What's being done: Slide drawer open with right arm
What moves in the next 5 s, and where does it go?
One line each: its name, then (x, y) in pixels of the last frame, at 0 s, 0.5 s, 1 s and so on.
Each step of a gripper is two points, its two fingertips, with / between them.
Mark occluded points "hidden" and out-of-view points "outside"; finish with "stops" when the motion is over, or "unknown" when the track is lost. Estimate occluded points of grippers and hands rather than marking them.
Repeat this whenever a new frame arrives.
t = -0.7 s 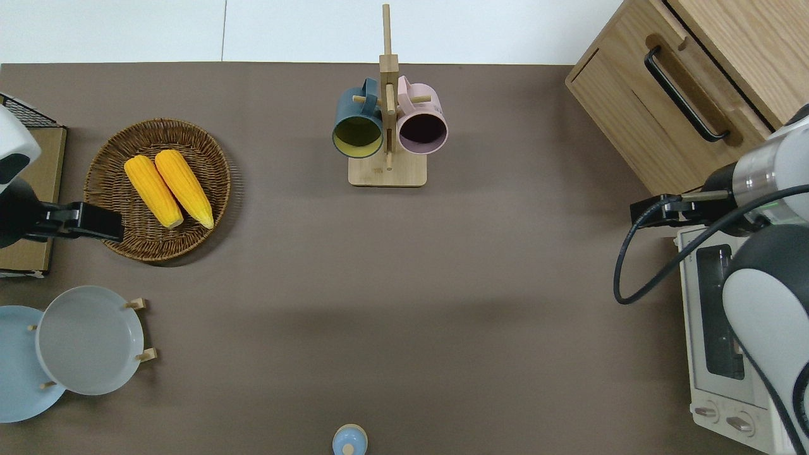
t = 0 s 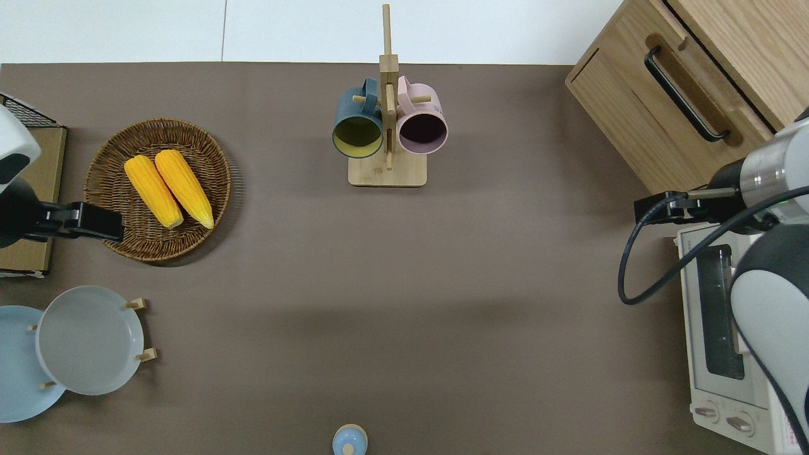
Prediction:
right gripper: (636, 203)/(637, 219) (622, 210)/(624, 225) (608, 217)/(612, 231) (636, 191)/(640, 206) (691, 144)/(697, 159) (667, 106)/(674, 119) (661, 92)/(665, 100) (686, 65)/(691, 74) (683, 53)/(689, 61) (673, 59)/(680, 67) (664, 68)/(670, 76)

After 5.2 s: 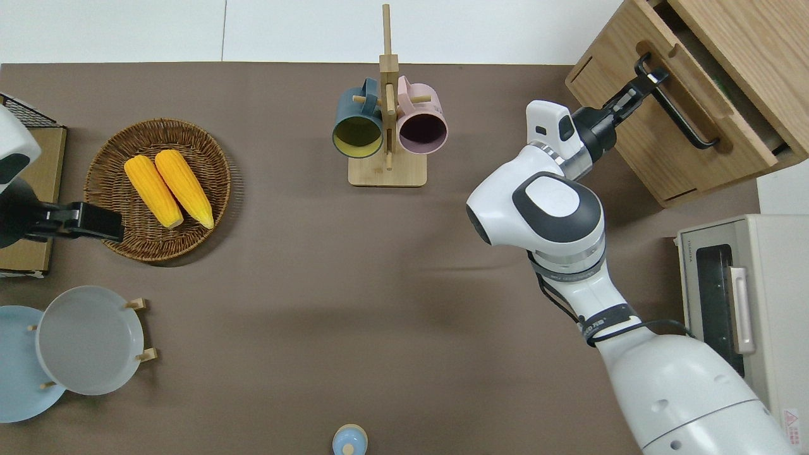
wooden drawer with black handle: (746, 59) (707, 86) (666, 114) (649, 125) (636, 134) stops
small green packet: hidden (678, 128) (640, 154) (623, 166) (609, 176) stops
right gripper: (660, 71)/(666, 80) (617, 98)/(622, 107) (573, 131)/(580, 140) (556, 144)/(562, 153) (542, 155)/(548, 164) (538, 159)/(543, 168) (518, 171)/(524, 180) (504, 185)/(510, 194) (503, 200)/(509, 210) (504, 234)/(509, 249) (506, 232)/(509, 246)

